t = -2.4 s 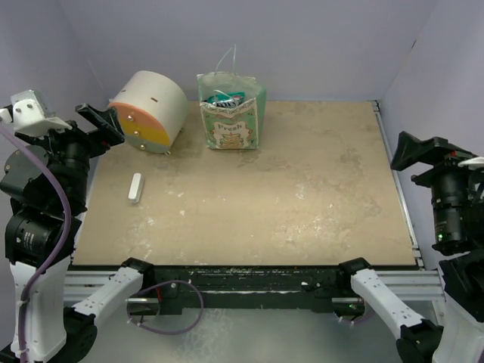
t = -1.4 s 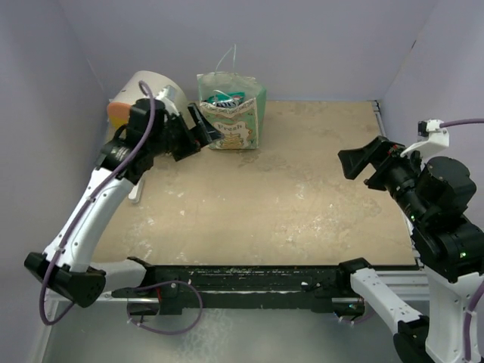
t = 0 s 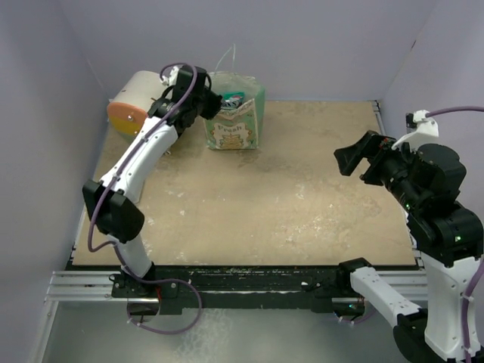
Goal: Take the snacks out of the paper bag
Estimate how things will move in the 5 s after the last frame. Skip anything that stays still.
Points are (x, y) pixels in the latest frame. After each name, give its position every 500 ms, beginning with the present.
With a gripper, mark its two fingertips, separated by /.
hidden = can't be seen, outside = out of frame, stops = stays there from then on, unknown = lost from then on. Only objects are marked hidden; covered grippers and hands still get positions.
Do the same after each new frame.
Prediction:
green paper bag: (231, 112) (226, 140) (218, 159) (218, 159) (219, 160) (227, 161) (247, 159) (249, 157) (250, 157) (252, 157) (245, 158)
purple snack packet: hidden (209, 133) (200, 150) (200, 151) (202, 151) (214, 148) (242, 142) (244, 141) (245, 141) (246, 140) (241, 141)
teal snack packet: (226, 102) (229, 129) (219, 149) (219, 149) (222, 150) (234, 150) (259, 146) (262, 146) (263, 146) (264, 146) (259, 148)
green snack packet: hidden (223, 142) (216, 161) (216, 161) (216, 162) (224, 162) (244, 159) (247, 159) (248, 158) (250, 158) (243, 157)
left gripper: (219, 98)/(222, 101) (203, 140)/(205, 142) (185, 170)/(186, 173) (189, 171)/(190, 173) (183, 159)/(184, 161) (177, 137)/(183, 147) (168, 100)/(194, 135) (179, 112)/(209, 140) (201, 123)/(212, 138) (215, 128)/(214, 133) (205, 124)/(205, 126)
right gripper: (335, 152)/(345, 175) (309, 168)/(330, 189) (282, 158)/(307, 171) (237, 107)/(256, 114) (237, 109)/(246, 113) (247, 113)/(249, 116) (265, 121)/(267, 123) (267, 121)/(269, 124) (267, 119)/(269, 121) (268, 118)/(269, 120) (263, 119)/(265, 121)

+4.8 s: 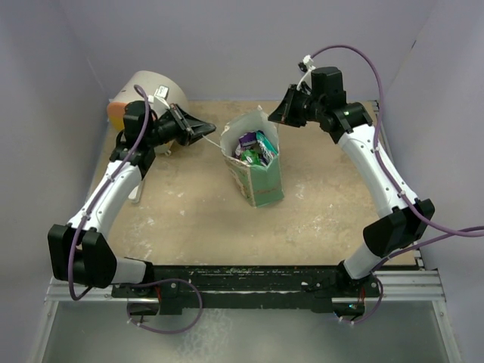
green paper bag: (253, 157) (232, 160) (215, 165) (199, 170) (189, 174) (190, 177) (191, 179) stops
purple snack packet: (247, 140) (230, 142) (217, 149) (204, 155) (195, 160) (195, 163) (194, 165) (193, 165) (192, 164) (191, 163) (201, 153)
teal snack packet: (266, 147) (247, 149) (231, 160) (216, 172) (206, 181) (207, 189) (208, 194) (208, 194) (210, 192) (211, 190) (212, 189)
green snack packet: (251, 157) (231, 157) (212, 164) (194, 171) (182, 177) (184, 181) (183, 183) (183, 184) (185, 183) stops
purple and magenta snack packet: (260, 154) (240, 154) (222, 165) (204, 176) (191, 185) (192, 190) (192, 193) (192, 193) (194, 193) stops
left gripper: (216, 126)/(216, 129) (189, 120)/(189, 122) (188, 121)/(188, 123) (186, 122)/(186, 125) (186, 124)/(186, 126) (187, 127)/(187, 129) (189, 129)/(189, 131) (189, 129)/(189, 131) (188, 129)/(188, 131) (186, 128)/(186, 130) (183, 128)/(183, 130)
right gripper: (268, 118)/(269, 120) (256, 121)/(258, 123) (251, 135)/(257, 142) (246, 150)/(257, 160) (236, 159)/(251, 173) (213, 167)/(226, 178) (200, 172)/(212, 183) (196, 172)/(206, 183) (193, 166)/(201, 176) (190, 160)/(196, 169) (203, 151)/(205, 155)

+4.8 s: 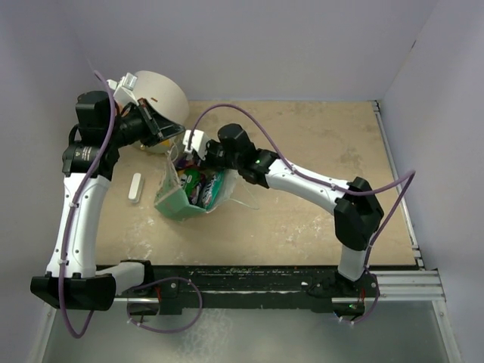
green paper bag: (192, 181) (192, 180) (192, 180) (192, 180) (191, 179) (192, 179) (190, 178) (193, 179) (203, 183) (209, 190) (212, 193)
purple snack packet: (191, 162) (221, 133) (257, 109) (307, 102) (316, 112) (322, 128) stops
teal snack packet: (213, 189) (211, 188) (210, 188) (210, 187) (210, 186) (210, 187) (208, 185) (212, 187) (219, 194) (224, 199) (227, 201)
green snack packet: (190, 182) (187, 181) (185, 180) (185, 180) (185, 179) (186, 179) (184, 178) (190, 179) (200, 182) (209, 187) (213, 190)
left gripper: (185, 128)/(185, 130) (180, 129)/(180, 131) (176, 130)/(176, 132) (176, 127)/(176, 130) (176, 125)/(176, 127) (177, 123)/(177, 125) (174, 122)/(174, 124) (181, 120)/(181, 122) (213, 132)/(213, 134) (223, 148)/(223, 150) (227, 155)/(227, 157)
right gripper: (191, 159)/(193, 163) (228, 134)/(231, 138) (268, 112)/(271, 116) (311, 105)/(312, 108) (324, 113)/(325, 116) (332, 132)/(335, 138) (321, 138)/(334, 147) (254, 166)/(266, 172) (244, 170)/(248, 190) (252, 187)/(268, 204) (242, 201)/(260, 216)

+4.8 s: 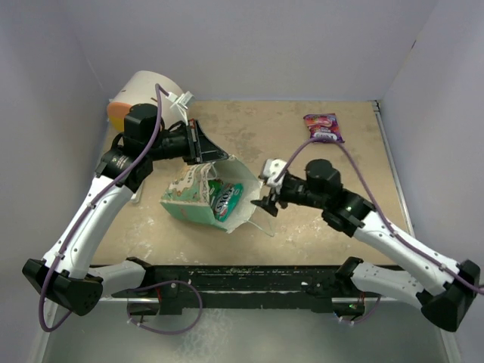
green paper bag: (213, 194) (210, 193) (209, 195) (207, 192) (205, 189) (202, 186) (201, 187) (199, 185) stops
teal snack packet: (228, 201) (227, 201) hidden hidden hidden (219, 195) (216, 165) (234, 134) (280, 126) (324, 117) (324, 113)
green snack packet: (213, 191) (213, 190) hidden hidden hidden (198, 180) (194, 185) stops
left gripper: (228, 156)/(228, 158) (225, 154)/(225, 156) (224, 159)/(224, 161) (216, 156)/(215, 158) (207, 153)/(207, 155) (200, 150)/(199, 152) (196, 146)/(195, 149) (194, 143)/(193, 146) (193, 142)/(192, 144) (191, 140)/(190, 143) (191, 137)/(189, 140)
right gripper: (252, 202)/(275, 216) (223, 198)/(229, 216) (213, 195)/(220, 212) (212, 196)/(217, 208) (212, 196)/(215, 204) (213, 192)/(214, 195) (225, 161)/(227, 165) (252, 129)/(254, 133) (290, 124)/(291, 128) (326, 119)/(327, 123) (327, 115)/(328, 118)

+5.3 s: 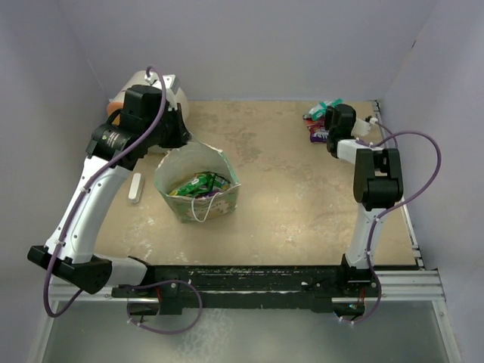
teal snack packet: (324, 111) (322, 119) (322, 124) stops
purple and magenta snack packet: (211, 195) (211, 195) (209, 197) (205, 202) (200, 205) (203, 183) (209, 185) stops
left gripper: (191, 136)/(189, 139) (191, 135)/(190, 138) (187, 134)/(186, 137) (178, 134)/(176, 137) (169, 134)/(168, 137) (190, 139)/(189, 142) (217, 152)/(217, 154) (217, 154)/(217, 156) (213, 152)/(213, 157) (212, 153)/(213, 158) (201, 145)/(201, 149)
right gripper: (327, 113)/(328, 116) (325, 126)/(331, 123) (312, 140)/(322, 136) (285, 153)/(298, 155) (259, 167)/(275, 173) (259, 173)/(275, 179) (255, 183)/(272, 189) (252, 183)/(256, 187) (252, 184)/(253, 187) (251, 183)/(253, 186) (243, 188)/(245, 190)

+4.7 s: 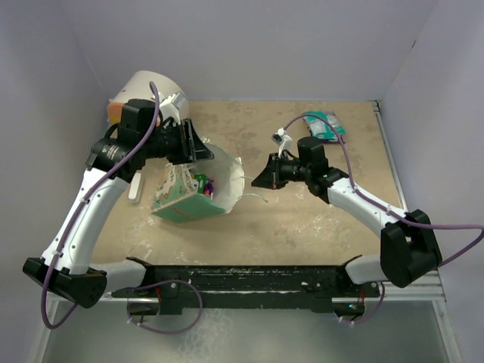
green paper bag: (199, 185) (197, 180) (194, 176) (196, 187) (199, 191) stops
green snack packet: (198, 184) (197, 177) (196, 171) (196, 184) (199, 189) (199, 189) (198, 190) (197, 190) (196, 190) (195, 189) (200, 190)
purple and magenta snack packet: (208, 188) (208, 185) (208, 182) (207, 192) (209, 194) (209, 194) (207, 198) (206, 200) (204, 201) (203, 202) hidden
left gripper: (213, 154)/(213, 159) (196, 140)/(195, 144) (180, 128)/(178, 131) (194, 154)/(193, 157) (201, 165)/(200, 167) (199, 165)/(198, 167) (197, 171)/(197, 173) (199, 172)/(198, 174) (201, 172)/(200, 175) (197, 174)/(197, 176) (192, 176)/(191, 178)
right gripper: (251, 183)/(253, 185) (239, 191)/(241, 193) (227, 199)/(229, 201) (233, 212)/(235, 214) (241, 206)/(255, 215) (216, 197)/(237, 211) (205, 195)/(218, 207) (199, 193)/(209, 205) (193, 190)/(202, 204) (191, 185)/(197, 196) (201, 182)/(203, 186)

